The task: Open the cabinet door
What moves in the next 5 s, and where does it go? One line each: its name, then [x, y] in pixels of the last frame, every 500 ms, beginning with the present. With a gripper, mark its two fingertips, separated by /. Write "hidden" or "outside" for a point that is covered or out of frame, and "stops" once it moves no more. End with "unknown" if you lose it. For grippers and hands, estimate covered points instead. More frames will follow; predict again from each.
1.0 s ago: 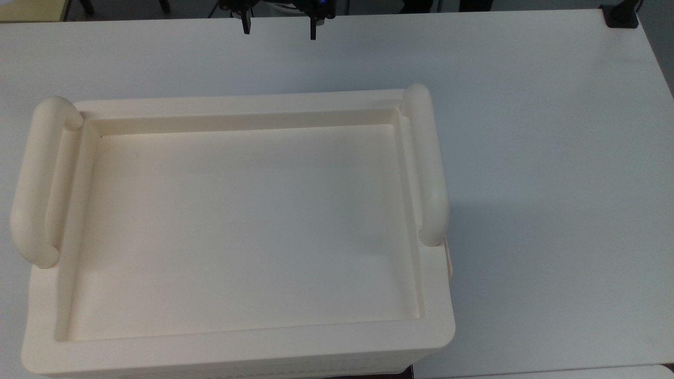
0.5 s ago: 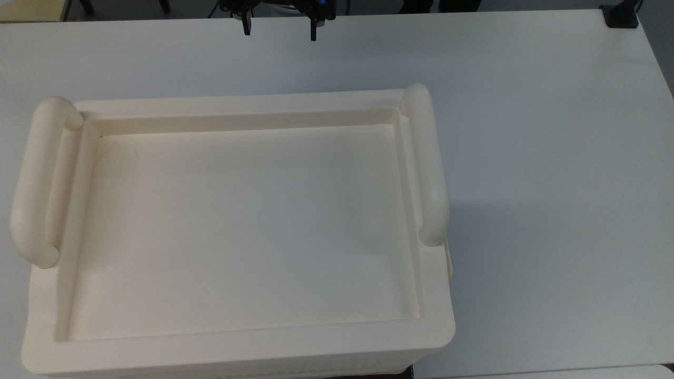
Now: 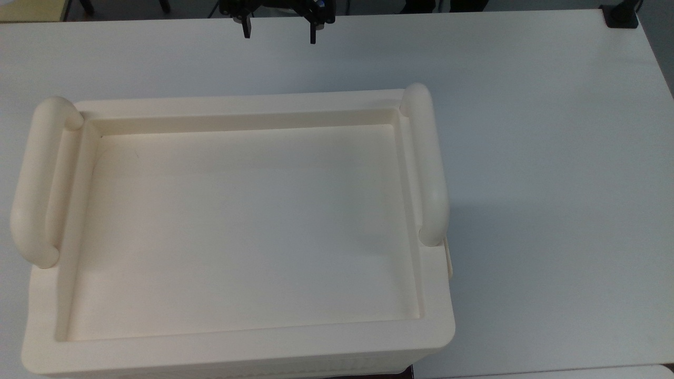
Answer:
cream cabinet door: hidden hidden hidden hidden hidden hidden hidden hidden hidden [258, 126] [247, 110]
gripper: [252, 34]/[312, 39] [251, 54]/[313, 55] [285, 98]/[350, 92] [304, 123]/[372, 116] [312, 131]/[371, 124] [333, 139]/[391, 130] [337, 143]/[385, 136] [342, 145]/[366, 142] [350, 139]/[361, 138] [334, 110]/[352, 109] [286, 24]/[348, 23]

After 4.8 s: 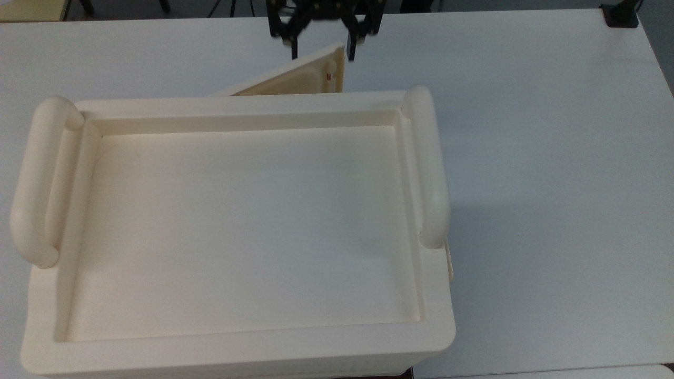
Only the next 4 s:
cream cabinet door: [251, 114] [240, 102] [234, 94] [229, 91] [185, 74] [119, 68] [145, 66] stops
gripper: [299, 59]/[348, 58] outside outside [295, 41]/[362, 39] [223, 41]/[291, 41] [233, 42]/[298, 41] [242, 48]/[302, 47] [246, 41]/[305, 41] [244, 41]/[302, 43]

